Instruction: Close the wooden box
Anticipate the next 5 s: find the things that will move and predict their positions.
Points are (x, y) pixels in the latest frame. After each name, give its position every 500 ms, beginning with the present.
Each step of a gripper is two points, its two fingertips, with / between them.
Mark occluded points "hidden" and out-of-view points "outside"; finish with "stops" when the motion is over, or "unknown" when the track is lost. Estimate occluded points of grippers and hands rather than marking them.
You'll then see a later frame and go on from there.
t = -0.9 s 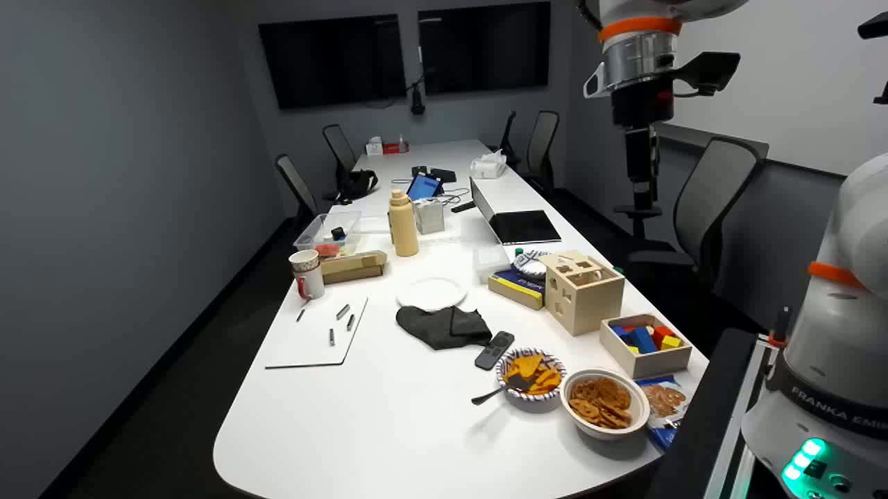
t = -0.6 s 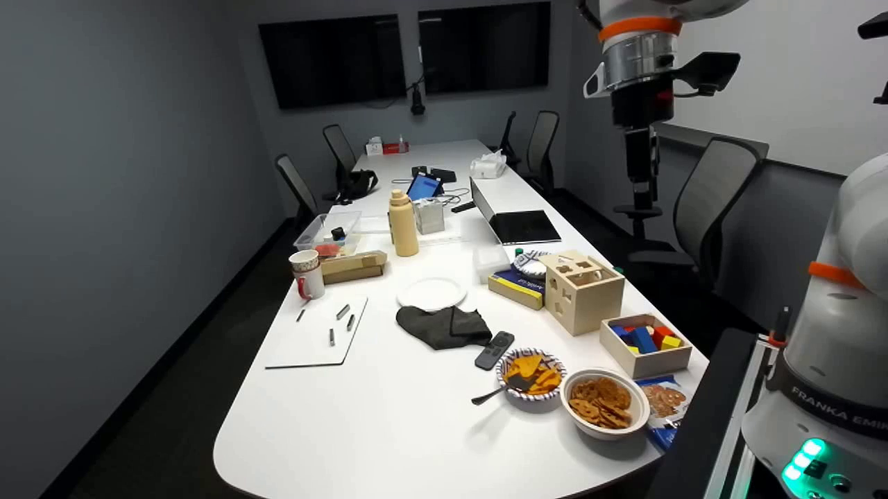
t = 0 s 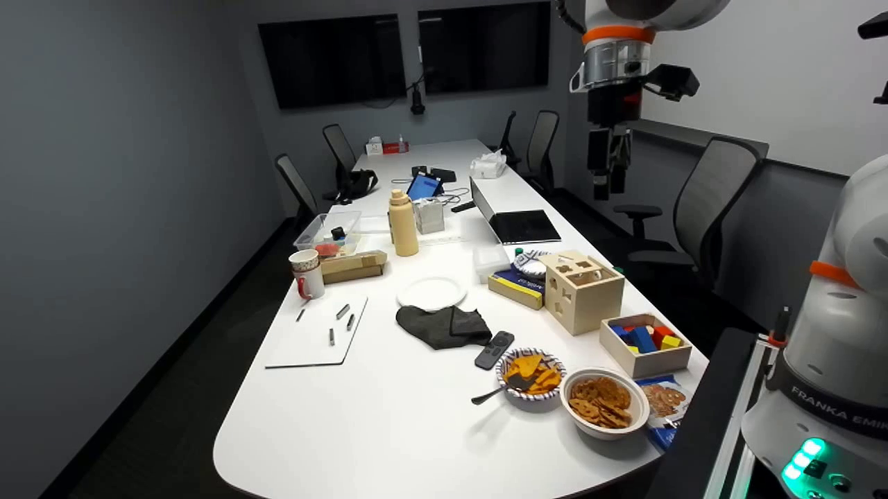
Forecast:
gripper: (617, 194)/(603, 201) (574, 189)/(550, 196) (553, 196)/(527, 203) (559, 212)/(532, 217) (559, 228)/(533, 232) (560, 237)/(534, 240) (562, 248)/(536, 251) (568, 257)/(541, 259) (562, 246)/(534, 247) (556, 250)/(529, 252) (559, 255)/(532, 256)

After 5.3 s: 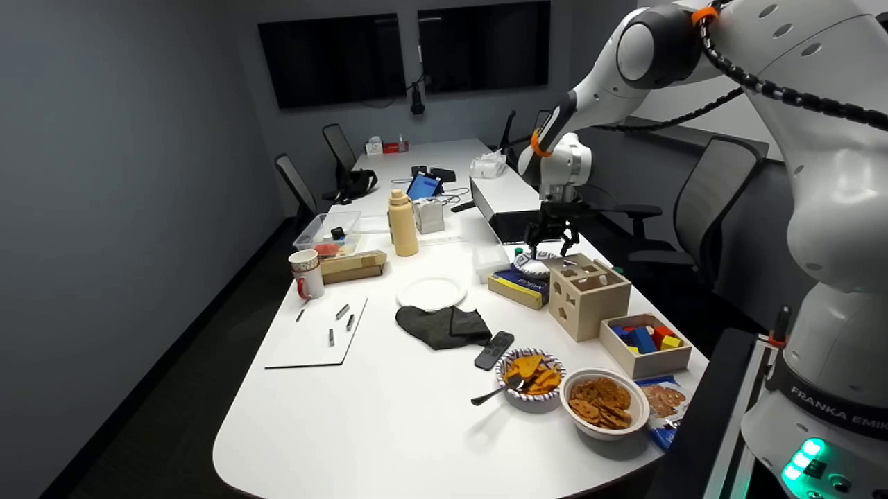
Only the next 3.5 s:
wooden shape-sorter box: (590, 299) (597, 306) (601, 310) (602, 310) (602, 310) (603, 312) (605, 314) (609, 318)
wooden lid with shape cutouts: (574, 266) (580, 272) (584, 276) (585, 276) (586, 276) (590, 279) (598, 287) (608, 293)
wooden tray of colored blocks: (645, 347) (652, 351) (657, 353) (657, 353) (658, 353) (658, 354) (660, 356) (665, 361)
gripper: (563, 258)/(535, 259) (569, 263)/(540, 262) (574, 265)/(544, 264) (562, 259)/(534, 257) (562, 264)/(534, 262) (569, 275)/(540, 274) (575, 279)/(544, 277) (585, 286)/(552, 285)

